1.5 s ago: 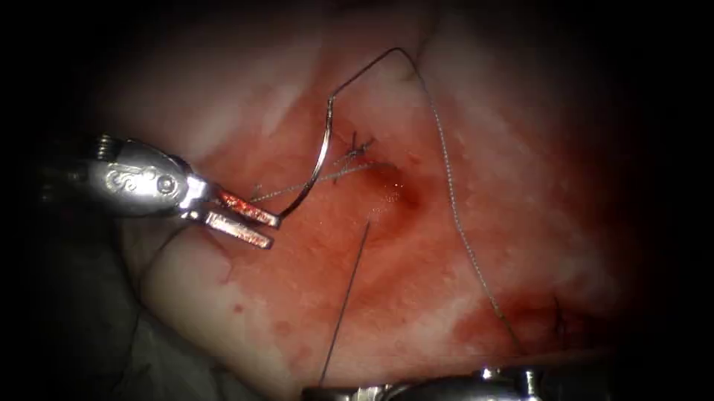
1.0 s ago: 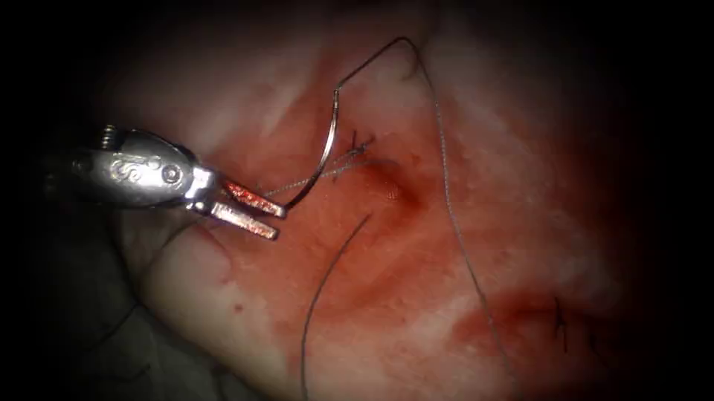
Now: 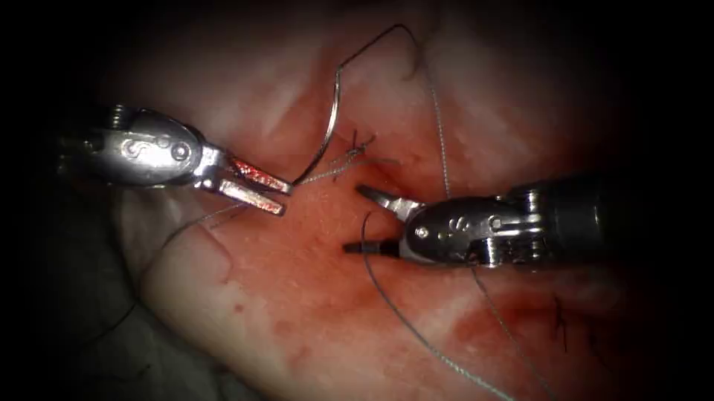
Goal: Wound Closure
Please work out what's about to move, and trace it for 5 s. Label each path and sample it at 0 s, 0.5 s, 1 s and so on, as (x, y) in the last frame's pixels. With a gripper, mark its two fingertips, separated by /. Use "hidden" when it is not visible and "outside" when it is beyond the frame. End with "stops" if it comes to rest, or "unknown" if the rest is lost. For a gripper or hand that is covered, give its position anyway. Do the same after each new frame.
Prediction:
curved suture needle: (324, 131) (324, 106) (324, 81) (325, 66) (327, 66) (333, 65) (352, 57) (371, 49) (382, 46) (359, 63) (337, 80)
grey suture thread: (402, 212) (405, 205) (408, 199) (409, 196) (406, 197) (404, 199) (407, 201) (409, 204) (411, 207) stops
left gripper: (291, 189)/(283, 211) (296, 164)/(290, 185) (301, 138)/(296, 160) (305, 123)/(301, 145) (308, 124)/(304, 146) (315, 122)/(310, 144) (337, 110)/(334, 131) (360, 97)/(357, 117) (374, 87)/(372, 109) (353, 89)/(353, 126) (332, 91)/(334, 144)
right gripper: (357, 188)/(344, 248) (354, 259)/(349, 307) (352, 330)/(354, 365) (345, 349)/(351, 373) (333, 290)/(336, 306) (322, 248)/(322, 261) (312, 280)/(315, 306) (303, 311)/(309, 351) (311, 316)/(315, 365) (385, 214)/(375, 254) (460, 111)/(434, 143)

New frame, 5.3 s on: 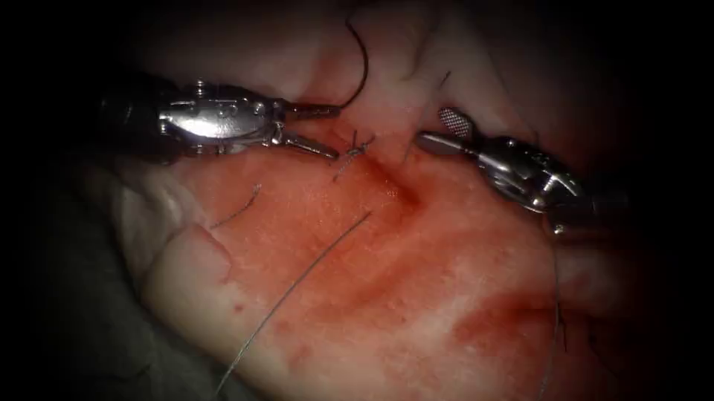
left gripper: (340, 111)/(338, 156) (347, 131)/(343, 168) (364, 154)/(360, 187) (366, 158)/(361, 189) (350, 160)/(342, 196) (290, 213)/(270, 261) (258, 265)/(237, 309) (252, 314)/(239, 340) (261, 337)/(254, 351) (281, 319)/(273, 334) (282, 318)/(274, 333)
right gripper: (442, 110)/(417, 138) (433, 111)/(423, 125) (430, 94)/(427, 102) (437, 77)/(432, 85) (451, 59)/(431, 93) (471, 89)/(450, 128) (471, 123)/(452, 168) (452, 156)/(436, 210) (394, 194)/(386, 260) (299, 201)/(300, 271) (249, 204)/(252, 240)

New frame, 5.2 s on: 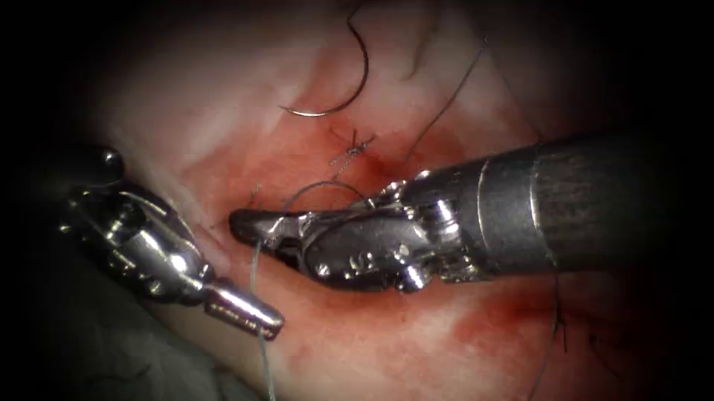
grey suture thread: (415, 209) (430, 205) (432, 205) (436, 206) (437, 208) (437, 212) (427, 208) (417, 204) (416, 205) stops
left gripper: (282, 321)/(273, 336) (316, 224)/(261, 317) (341, 219)/(299, 304) (349, 228)/(325, 292) (353, 260)/(342, 289) (348, 275)/(344, 288) (326, 241)/(322, 254) (304, 207)/(301, 219) (306, 206)/(302, 218) (313, 214)/(309, 226) (320, 221)/(317, 235)
right gripper: (231, 217)/(232, 228) (326, 182)/(326, 193) (358, 140)/(358, 147) (367, 127)/(368, 135) (370, 122)/(371, 130) (373, 119)/(374, 128) (401, 114)/(395, 153) (429, 109)/(416, 179) (423, 97)/(412, 155) (408, 83)/(401, 118) (393, 70)/(390, 82)

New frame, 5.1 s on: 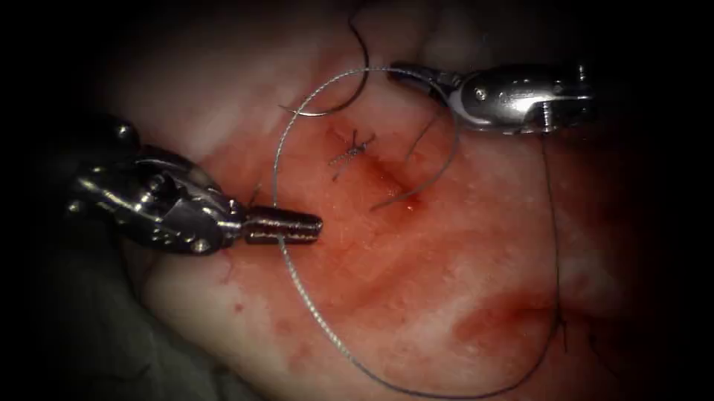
grey suture thread: (419, 209) (425, 200) (431, 192) (456, 197) (460, 214) (458, 221) (446, 214) (439, 199) (435, 185) (428, 195) (426, 205)
left gripper: (321, 223)/(318, 236) (331, 194)/(329, 206) (341, 165)/(339, 176) (395, 168)/(391, 178) (403, 215)/(398, 225) (395, 234)/(391, 248) (361, 185)/(357, 202) (354, 133)/(349, 149) (359, 77)/(354, 92) (351, 102)/(345, 115) (349, 131)/(343, 141)
right gripper: (390, 67)/(388, 75) (378, 81)/(375, 89) (365, 95)/(363, 102) (353, 88)/(351, 97) (334, 76)/(326, 96) (337, 65)/(311, 123) (316, 117)/(310, 173) (316, 142)/(312, 196) (316, 168)/(312, 229) (315, 187)/(317, 248) (312, 188)/(315, 244)

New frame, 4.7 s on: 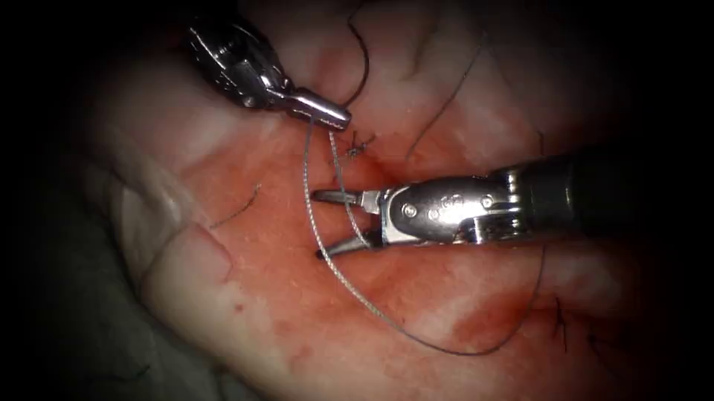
grey suture thread: (426, 200) (426, 207) (432, 212) (437, 216) (445, 217) (452, 215) (459, 208) (466, 202) (465, 201) (463, 199) (461, 180)
left gripper: (350, 116)/(345, 127) (348, 140)/(343, 150) (353, 160)/(348, 170) (357, 180)/(353, 190) (370, 183)/(365, 193) (385, 175)/(381, 185) (397, 160)/(393, 170) (407, 148)/(404, 160) (401, 145)/(398, 157) (394, 142)/(392, 155) (399, 102)/(396, 115)
right gripper: (312, 195)/(317, 255) (311, 184)/(315, 237) (337, 161)/(328, 213) (362, 137)/(342, 188) (407, 117)/(378, 158) (445, 101)/(411, 132) (458, 86)/(419, 111) (470, 80)/(435, 101) (452, 87)/(429, 102) (434, 93)/(424, 103) (415, 113)/(410, 121)

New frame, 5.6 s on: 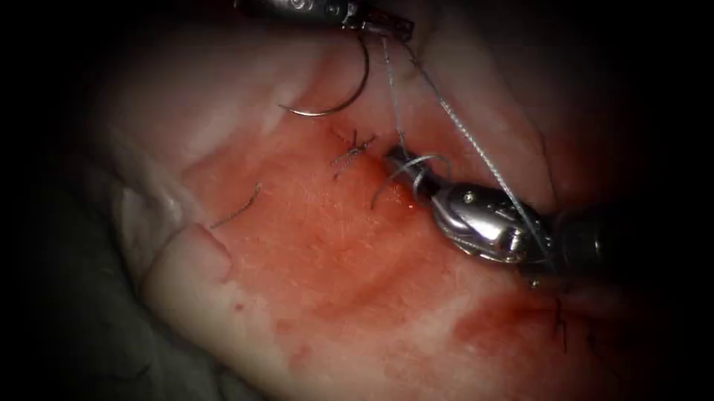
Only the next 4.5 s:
curved suture needle: (337, 80) (339, 80) (340, 82) (350, 89) (353, 91) (357, 93) stops
grey suture thread: (457, 145) (463, 139) (466, 145) (487, 163) (478, 167) (470, 172) (456, 175) (453, 176) (473, 182) (484, 189)
right gripper: (394, 148)/(387, 156) (357, 189)/(350, 197) (354, 199)/(347, 207) (369, 227)/(362, 235) (359, 240)/(353, 248) (344, 249)/(339, 257) (324, 258)/(318, 266) (319, 258)/(314, 266) (357, 255)/(330, 295) (399, 248)/(369, 302)

